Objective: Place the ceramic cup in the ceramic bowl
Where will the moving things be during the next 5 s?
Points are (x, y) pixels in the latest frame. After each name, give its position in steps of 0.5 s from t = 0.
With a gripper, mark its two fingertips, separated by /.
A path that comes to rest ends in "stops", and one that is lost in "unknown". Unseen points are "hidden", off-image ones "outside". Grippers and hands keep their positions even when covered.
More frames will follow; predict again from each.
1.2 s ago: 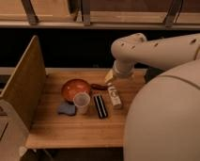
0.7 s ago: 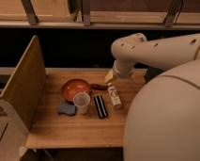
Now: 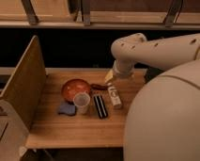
translucent white cup: (82, 103) (82, 103) (82, 103) (82, 103) (82, 103) hidden hidden hidden hidden hidden (70, 103)
robot's right gripper: (108, 83)/(131, 81) (107, 84)/(130, 81) (99, 87)/(121, 83) (93, 93)/(114, 88) (85, 97)/(105, 90) (86, 98)/(105, 91) (85, 99)/(104, 93) (80, 103)/(98, 98) (83, 103)/(96, 99) (85, 100)/(87, 100) (76, 98)/(77, 98)

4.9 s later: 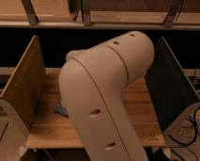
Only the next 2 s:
robot's right gripper: (77, 99)/(78, 98) (73, 87)/(74, 86) (79, 77)/(80, 77) (79, 82)/(82, 81) (75, 87)/(87, 81)

